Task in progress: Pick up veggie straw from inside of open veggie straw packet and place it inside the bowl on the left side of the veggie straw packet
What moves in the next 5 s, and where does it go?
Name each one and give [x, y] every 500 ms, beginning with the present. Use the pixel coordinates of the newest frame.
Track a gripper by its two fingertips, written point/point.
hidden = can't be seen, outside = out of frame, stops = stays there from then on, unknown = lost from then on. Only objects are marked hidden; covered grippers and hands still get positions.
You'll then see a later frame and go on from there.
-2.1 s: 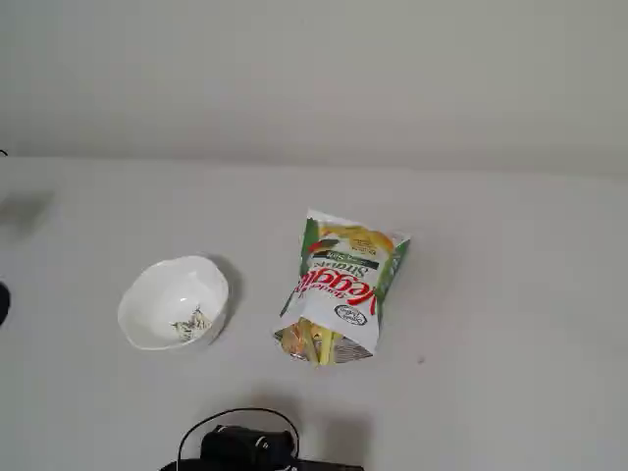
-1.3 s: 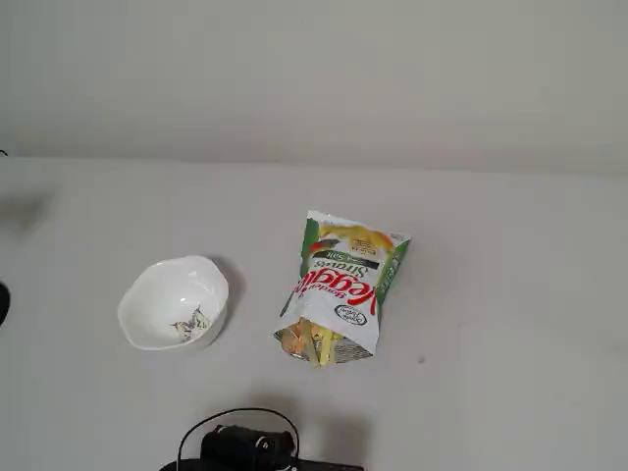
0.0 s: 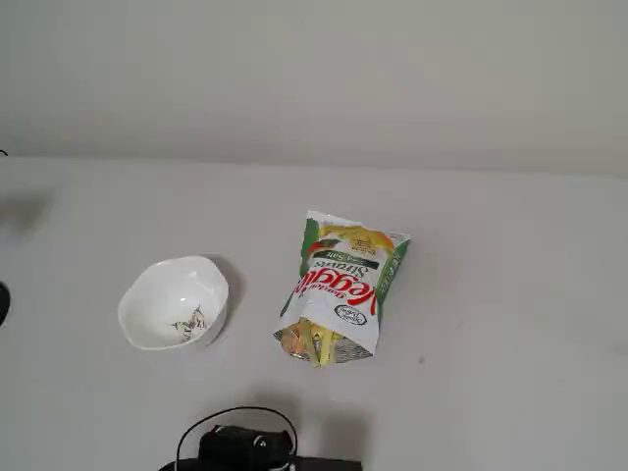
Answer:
yellow veggie straw: [326, 342] [326, 342] [326, 342] [326, 342] [326, 343] [331, 345] [330, 348] [272, 349] [196, 335] [181, 300] [188, 317]
black gripper: outside [272, 436]/[286, 442] [283, 380]/[304, 382] [303, 356]/[324, 360] [315, 344]/[336, 348] [321, 344]/[338, 349] [324, 348]/[336, 353] [265, 355]/[279, 360] [189, 347]/[203, 351] [172, 309]/[185, 313] [169, 322]/[188, 328]

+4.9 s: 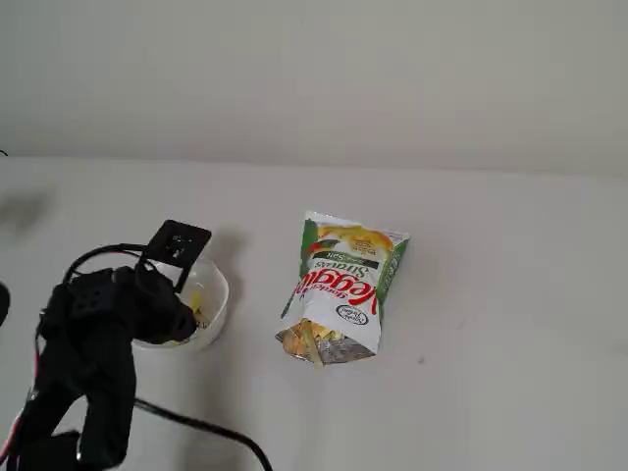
black gripper: [173, 319]/[191, 325] [153, 337]/[176, 342] [179, 382]/[198, 387] outside outside outside outside outside outside outside outside

